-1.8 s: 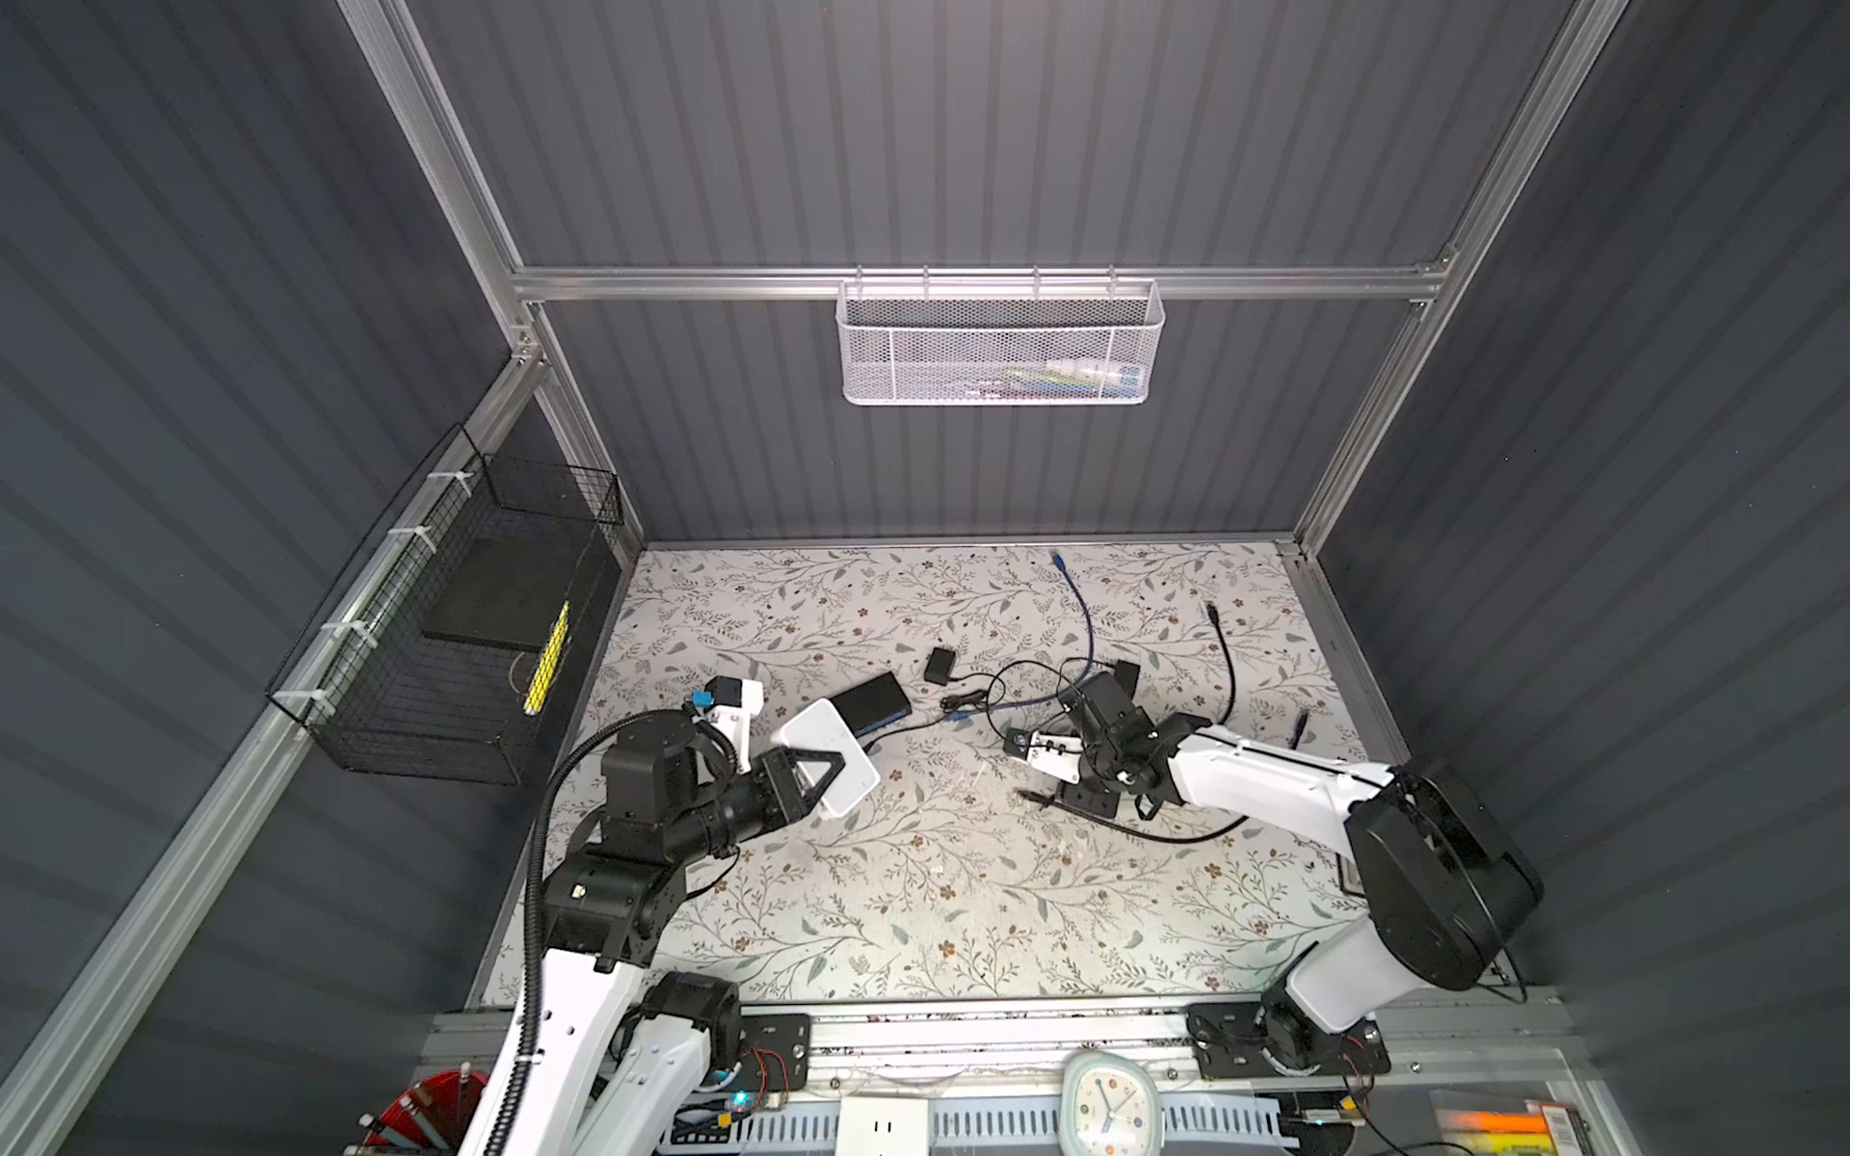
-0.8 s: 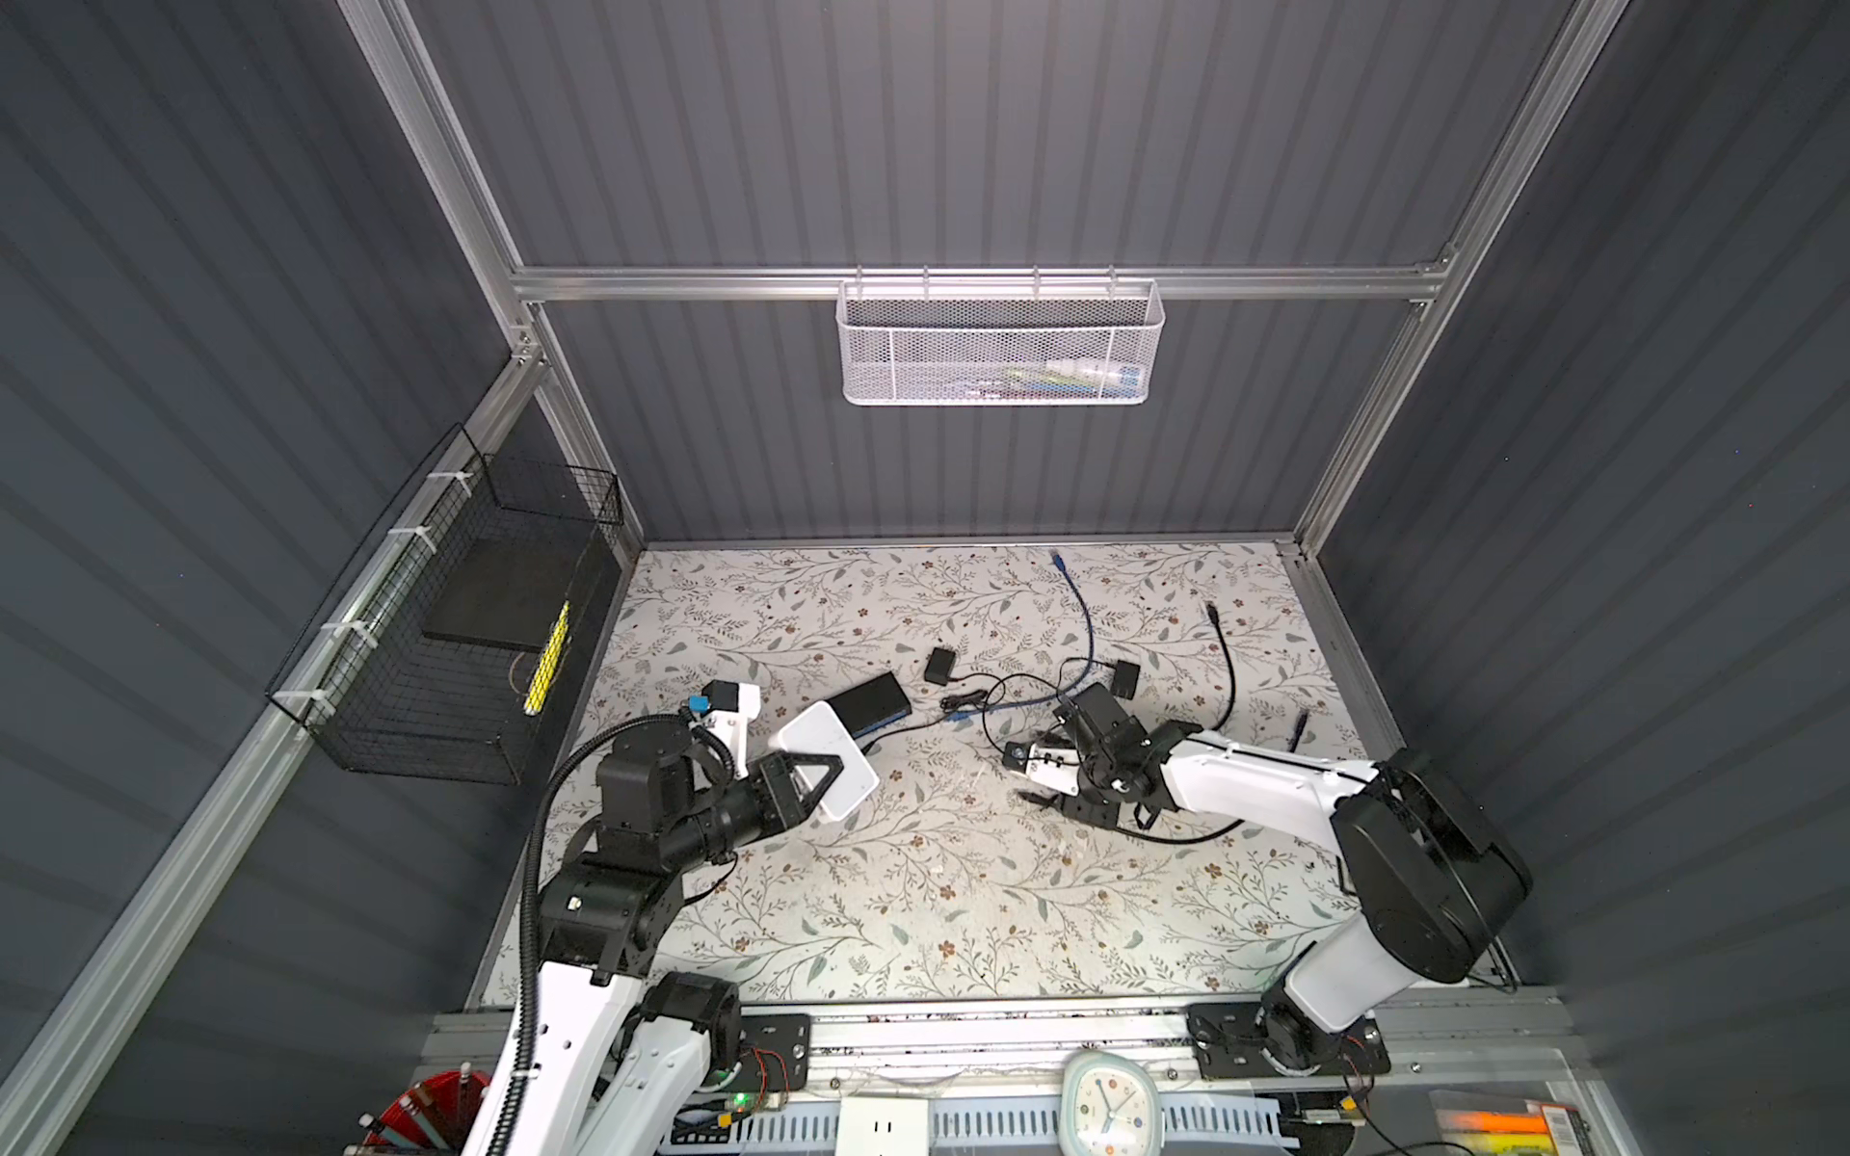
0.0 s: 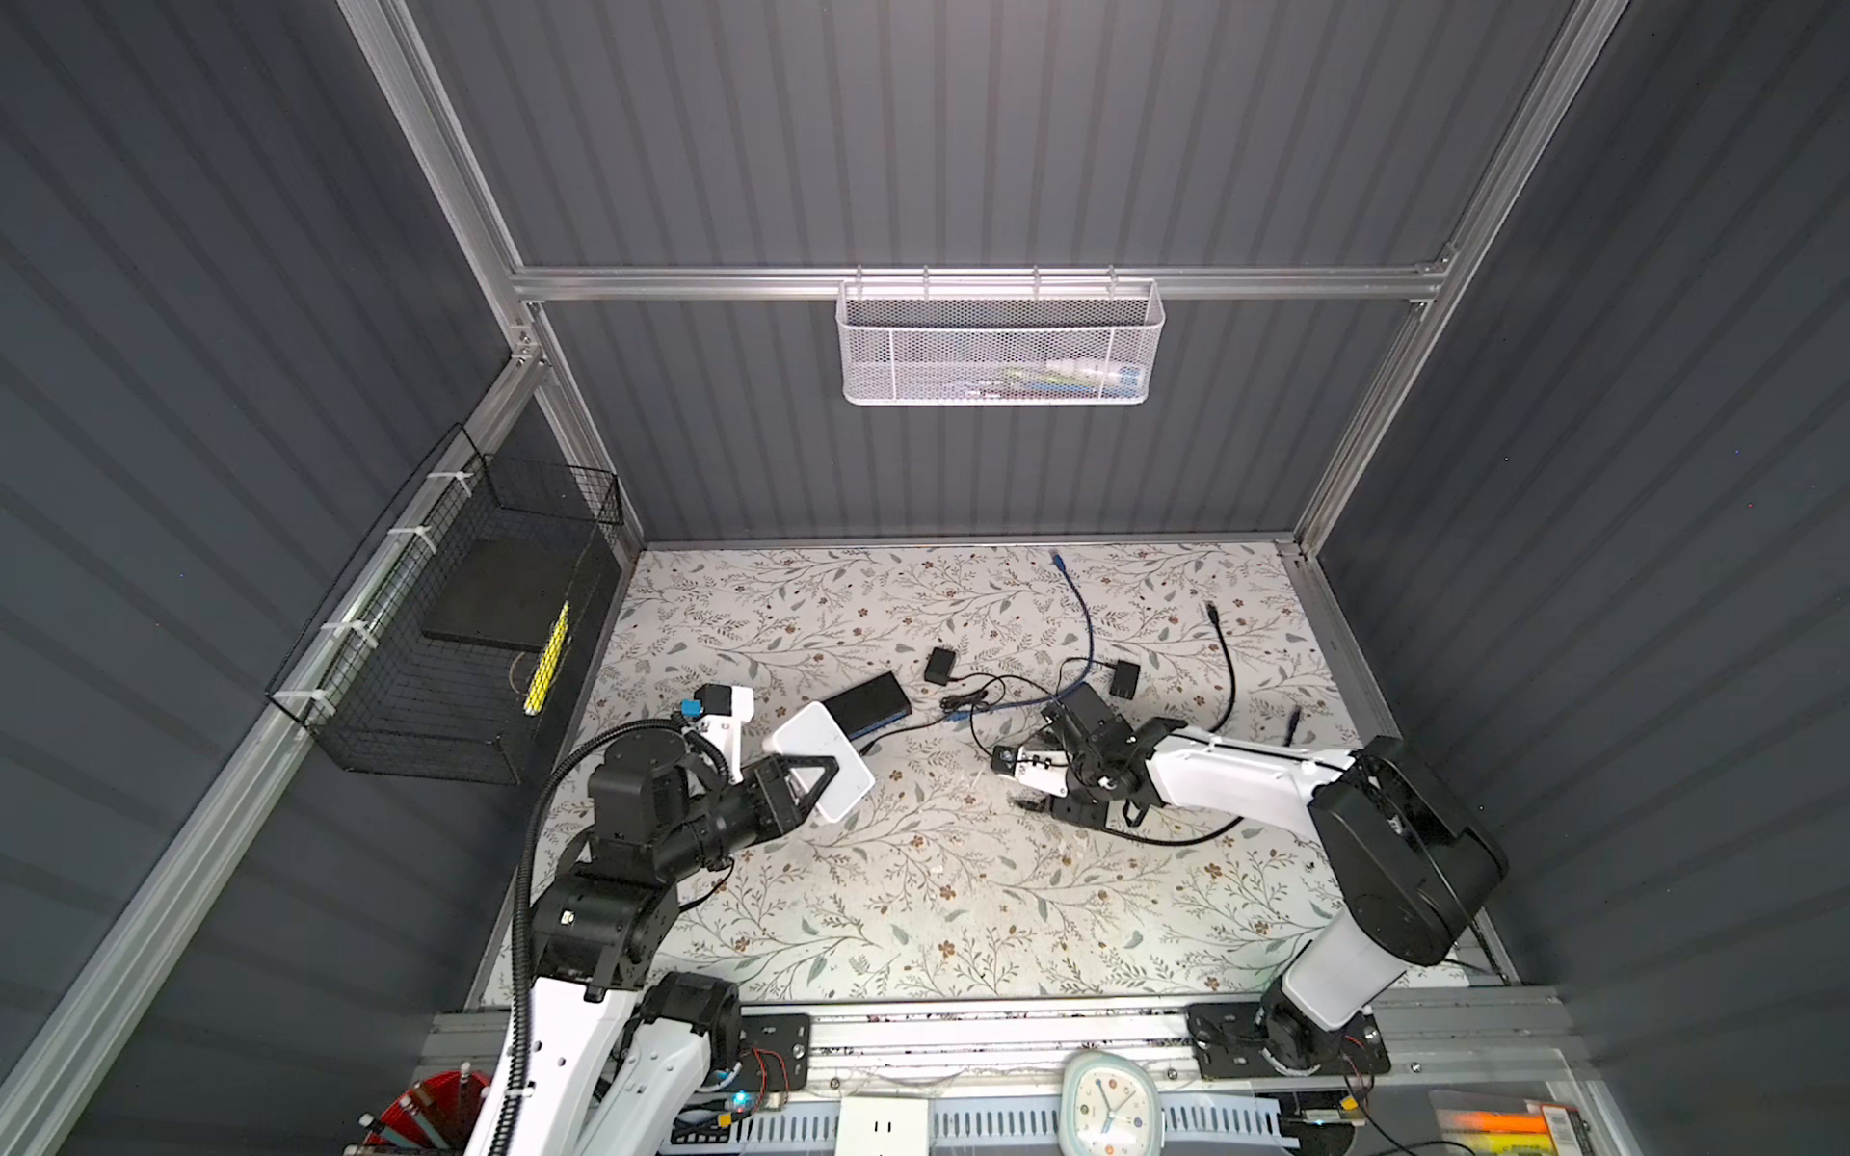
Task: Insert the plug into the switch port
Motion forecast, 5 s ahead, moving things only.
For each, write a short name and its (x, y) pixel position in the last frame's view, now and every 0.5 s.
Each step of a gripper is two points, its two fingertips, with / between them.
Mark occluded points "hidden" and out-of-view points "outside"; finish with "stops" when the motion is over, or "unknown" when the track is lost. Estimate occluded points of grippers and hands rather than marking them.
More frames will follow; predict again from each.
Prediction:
white network switch: (821, 760) (818, 766) (818, 766) (818, 766) (822, 758) (842, 722) (860, 704) (888, 700) (904, 702) stops
black plug on thin cord: (1026, 792) (1026, 792) (1026, 792) (1026, 792) (1023, 782) (1006, 744) (975, 751) (956, 758) stops
robot's left gripper: (823, 768)/(834, 763) (821, 772)/(832, 768) (820, 774)/(832, 769) (820, 775)/(831, 770) (824, 770)/(835, 765) (846, 723)/(855, 718) (859, 699)/(867, 694) (897, 710)/(905, 705) (909, 713)/(917, 707) stops
robot's right gripper: (1055, 810)/(1060, 778) (1049, 806)/(1053, 779) (1041, 801)/(1044, 781) (1038, 793)/(1038, 789) (1037, 783)/(1037, 780) (1012, 742)/(1014, 740) (969, 764)/(970, 763) (962, 772)/(964, 771) stops

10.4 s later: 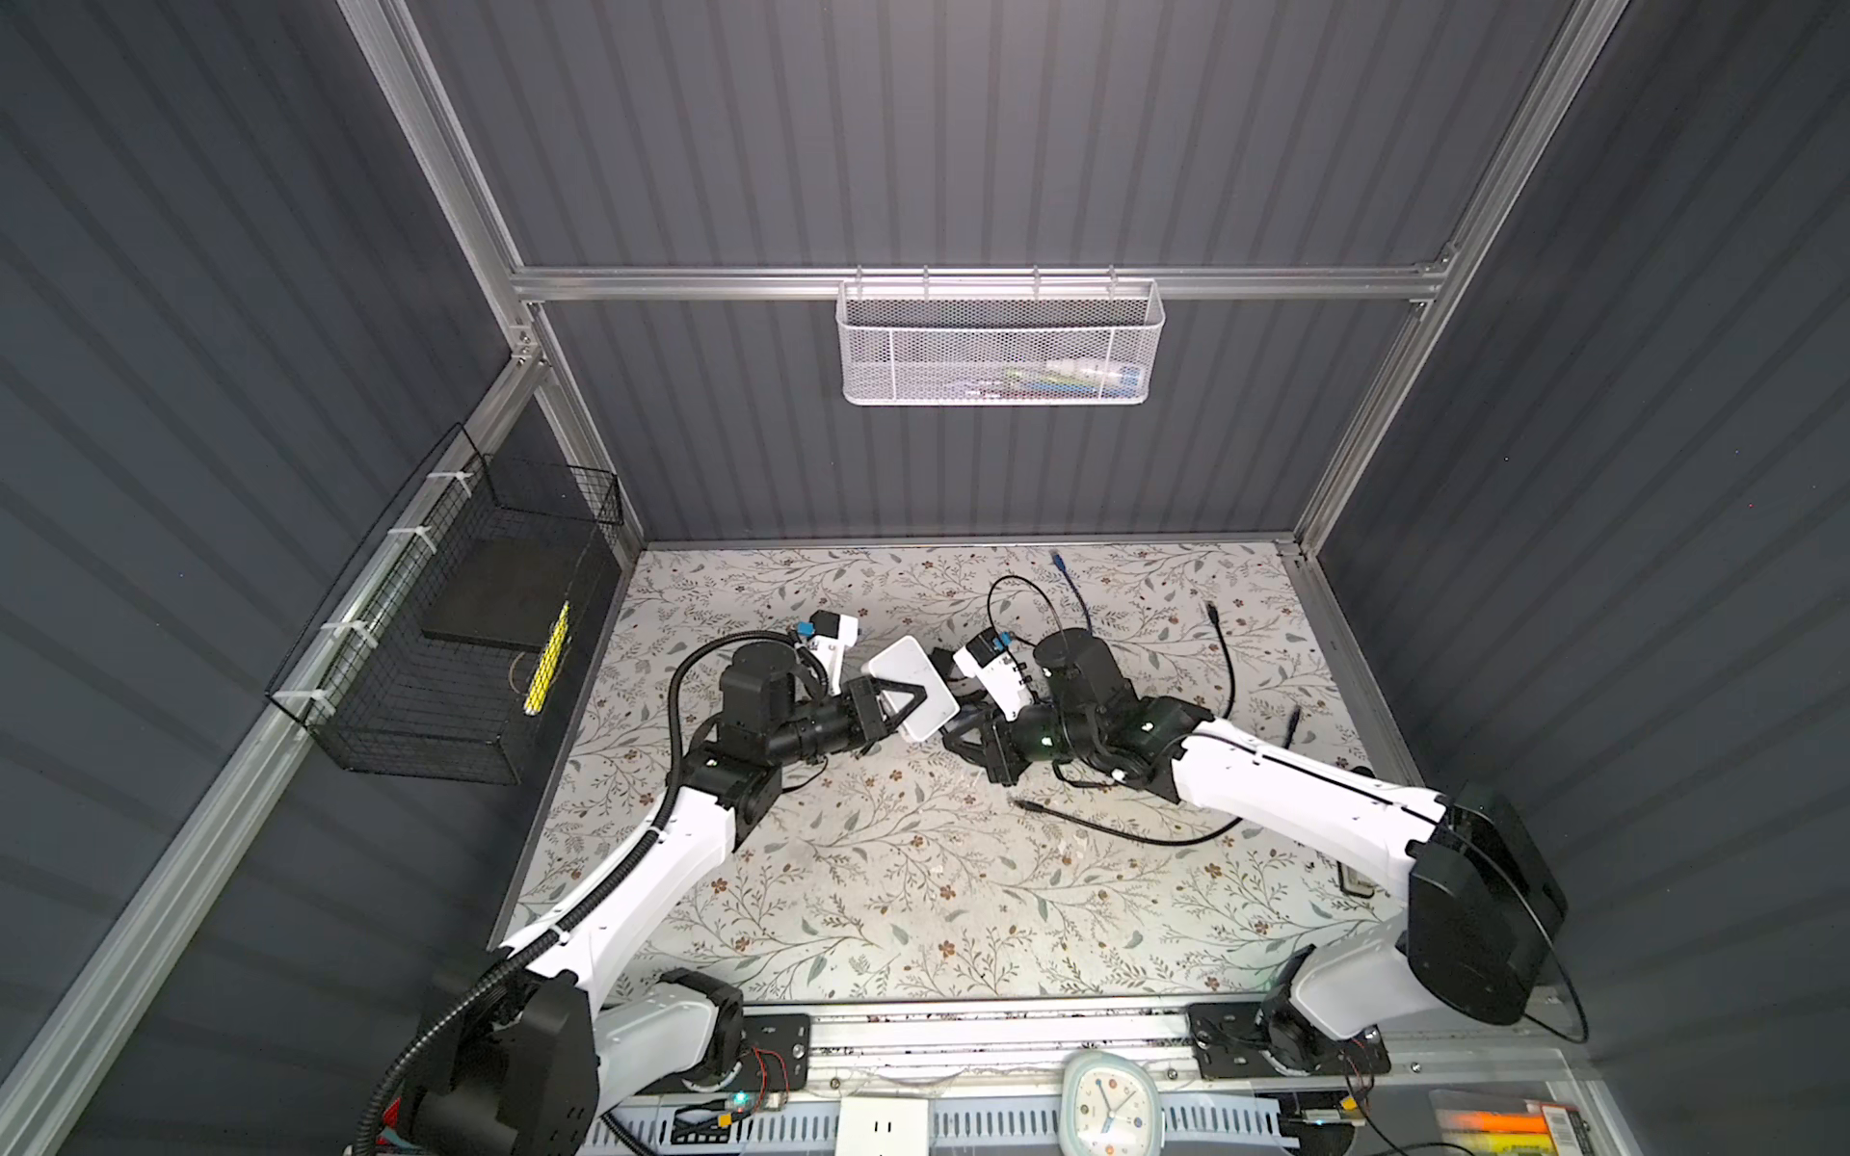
white network switch: (911, 688) (911, 714) (853, 818) (850, 814) (846, 810) (844, 806) (844, 806) (847, 809) (850, 812) (911, 832) (908, 832)
black plug on thin cord: (942, 731) (942, 754) (890, 835) (889, 832) (888, 829) (887, 827) (887, 827) (892, 825) (896, 824) (957, 838) (954, 838)
robot's left gripper: (918, 701)/(927, 697) (911, 721)/(920, 714) (852, 817)/(860, 805) (848, 810)/(854, 798) (836, 833)/(850, 806) (812, 852)/(840, 802) (777, 760)/(834, 728) (798, 795)/(853, 781) (809, 808)/(861, 793) (862, 835)/(905, 811) (832, 853)/(883, 832)
robot's right gripper: (946, 739)/(948, 737) (954, 719)/(971, 707) (977, 755)/(1002, 740) (965, 801)/(991, 782) (950, 802)/(977, 779) (929, 790)/(965, 776) (913, 812)/(954, 814) (916, 835)/(957, 844) (925, 820)/(964, 833) (956, 801)/(990, 821) (943, 821)/(982, 837)

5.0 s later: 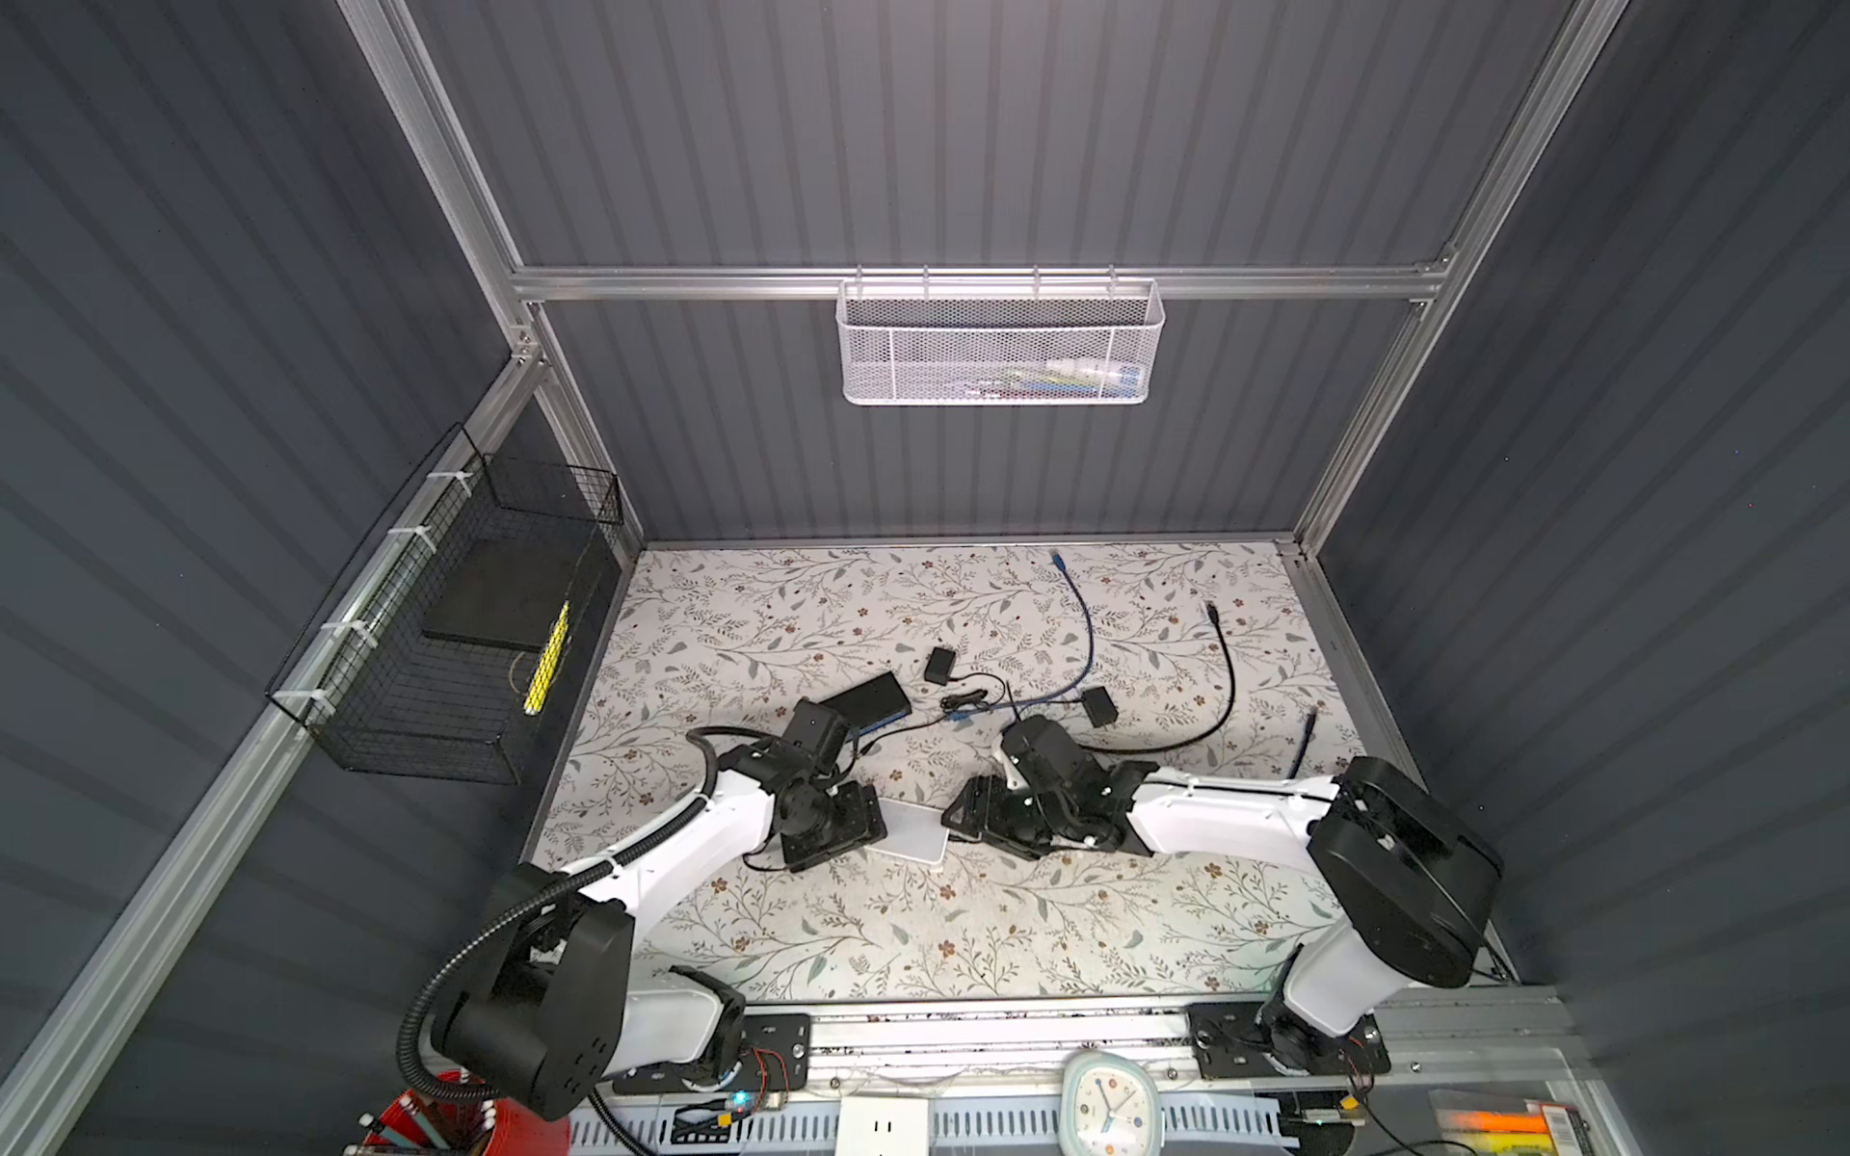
black plug on thin cord: (954, 838) hidden hidden (954, 824) (954, 824) (945, 820) (934, 806) (934, 806) (934, 806) hidden hidden
robot's left gripper: (832, 853)/(883, 832) (794, 813)/(844, 794) (824, 777)/(870, 761) (854, 782)/(897, 772) (846, 816)/(880, 806) (843, 859)/(873, 852) (827, 874)/(874, 863) (858, 851)/(907, 850) (864, 857)/(927, 867) (880, 863)/(945, 884) (887, 858)/(936, 875)
robot's right gripper: (943, 821)/(982, 837) (906, 849)/(946, 869) (893, 852)/(929, 877) (928, 812)/(960, 840) (933, 820)/(965, 847) (919, 837)/(950, 864) (920, 821)/(953, 847) (962, 824)/(999, 846) (956, 833)/(993, 854) (979, 817)/(1012, 841) (991, 820)/(1025, 843)

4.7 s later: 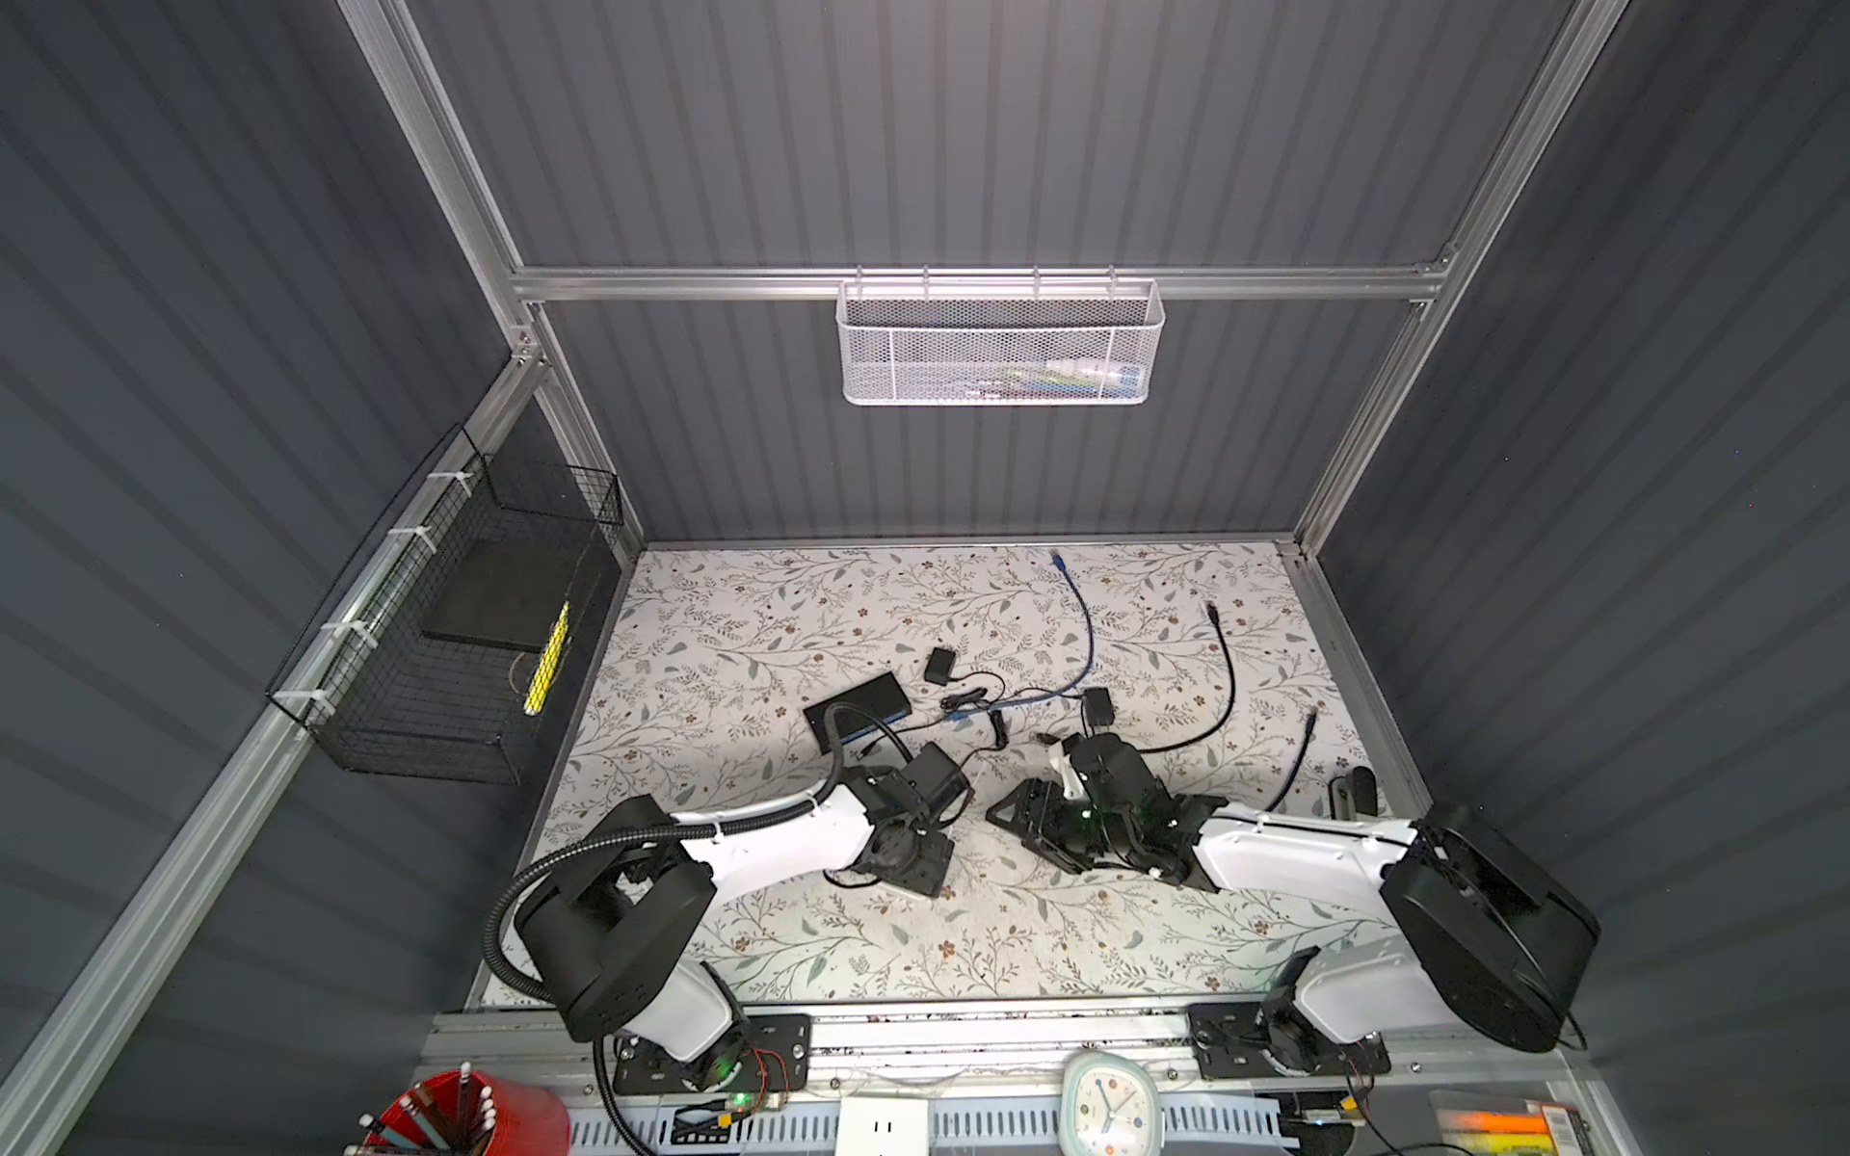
white network switch: hidden hidden (938, 800) (939, 795) (949, 783) (966, 769) (994, 737) (1001, 707) (1002, 677) (1003, 647) (999, 644)
black plug on thin cord: hidden hidden hidden hidden hidden hidden (1032, 688) (1034, 666) (1038, 640) (1041, 613) (1039, 609)
robot's left gripper: (886, 860)/(935, 876) (894, 842)/(942, 859) (910, 797)/(960, 814) (917, 805)/(966, 824) (921, 802)/(970, 821) (930, 794)/(979, 812) (908, 741)/(976, 748) (965, 692)/(1004, 672) (984, 669)/(1009, 649) stops
robot's right gripper: (989, 816)/(1023, 840) (988, 819)/(1021, 842) (971, 779)/(1001, 803) (973, 767)/(1001, 787) (964, 775)/(990, 793) (957, 771)/(964, 778) (997, 731)/(1002, 738) (1037, 664)/(1039, 670) (1034, 644)/(1034, 651) (1013, 637)/(1013, 644) (1009, 635)/(1008, 641)

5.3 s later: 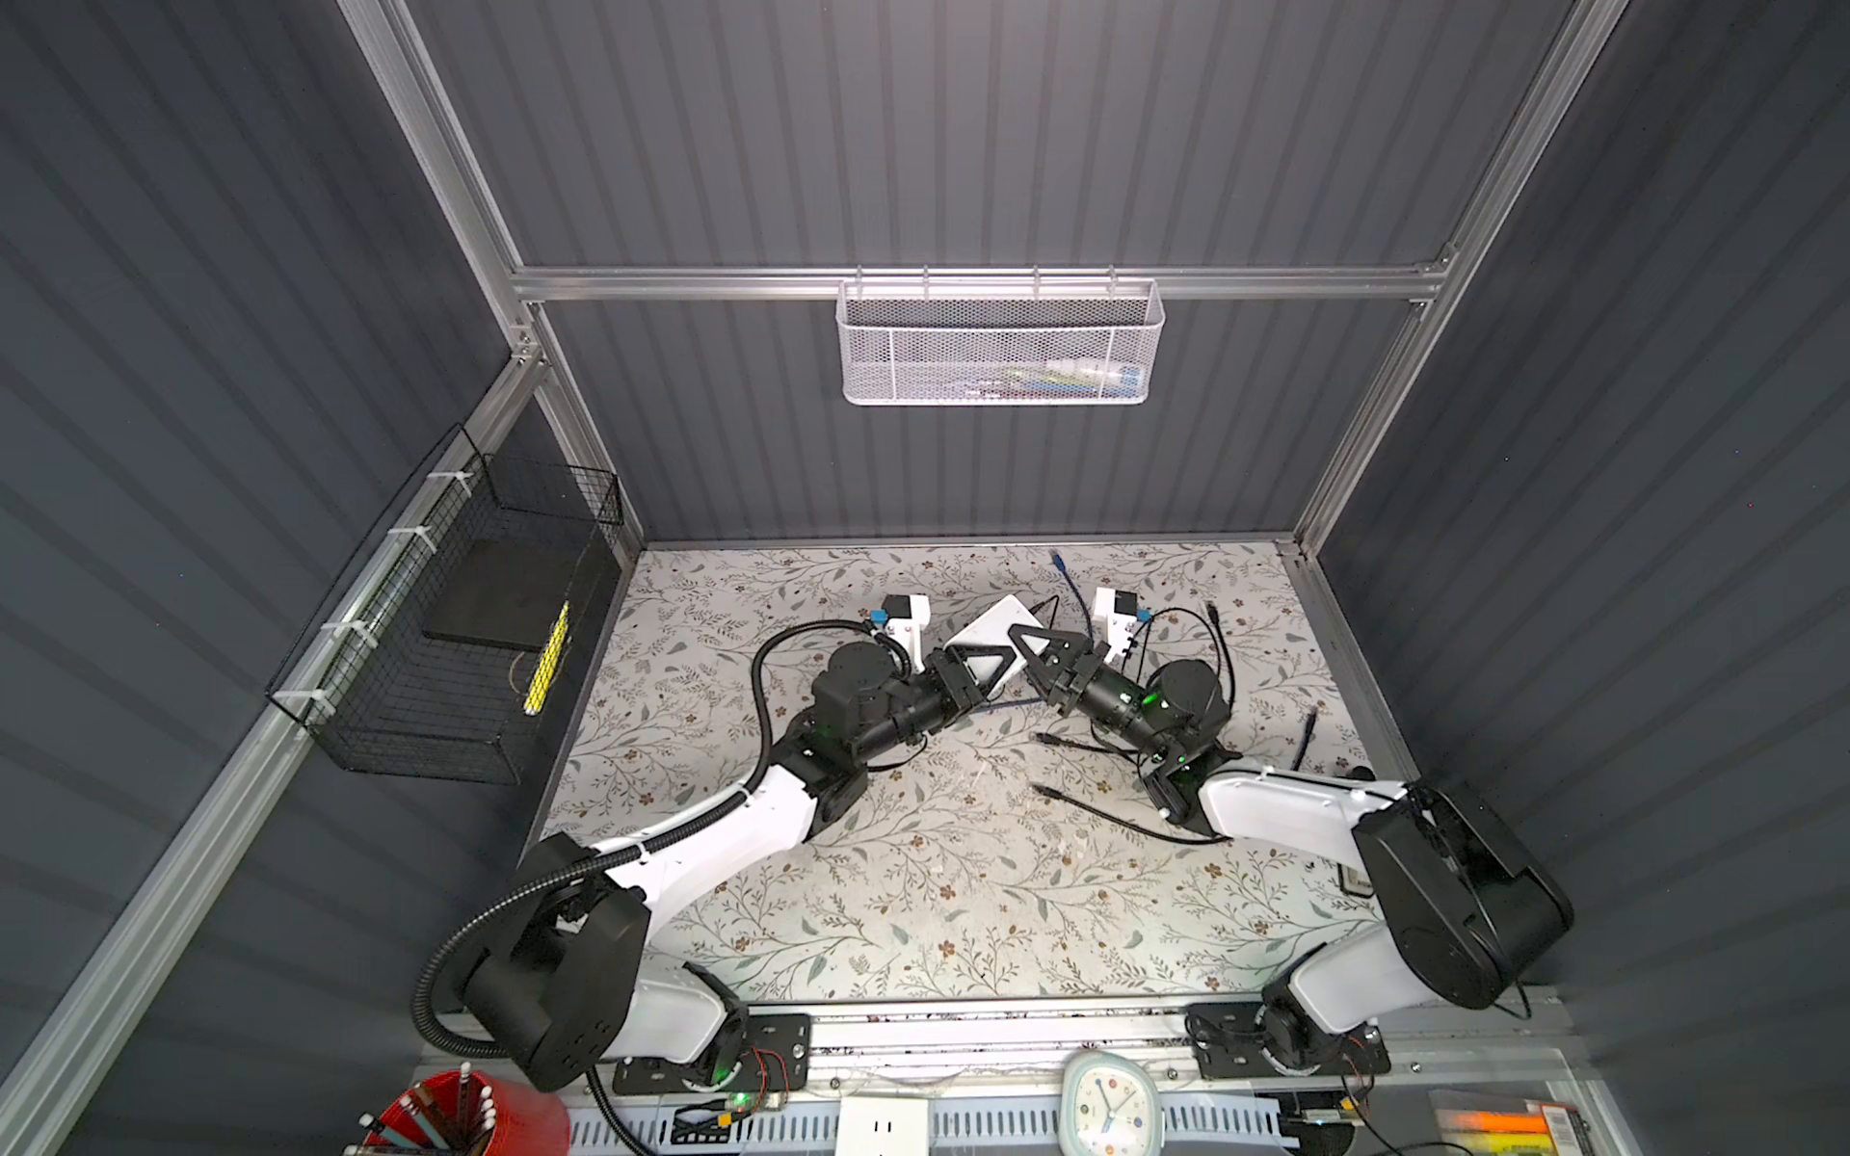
white network switch: (997, 642) (990, 637) (985, 634) (984, 638) (988, 651) (981, 653) (965, 658) (950, 680) (934, 702) stops
black plug on thin cord: (1038, 607) (1033, 602) (1029, 598) (1028, 603) (1031, 621) (1021, 621) (1003, 623) (989, 648) (974, 672) stops
robot's left gripper: (997, 664)/(1010, 652) (1000, 656)/(1008, 647) (993, 658)/(1005, 646) (993, 658)/(1004, 648) (995, 669)/(1002, 664) (988, 678)/(996, 673) (966, 669)/(976, 665) (939, 715)/(949, 711) (931, 728)/(942, 724) stops
robot's right gripper: (1008, 634)/(1007, 641) (1002, 629)/(1004, 639) (993, 625)/(996, 634) (992, 626)/(994, 634) (990, 646)/(996, 659) (1004, 686)/(1013, 702) (1022, 738)/(1046, 748) (1059, 784)/(1090, 782) (1049, 798)/(1079, 791) stops

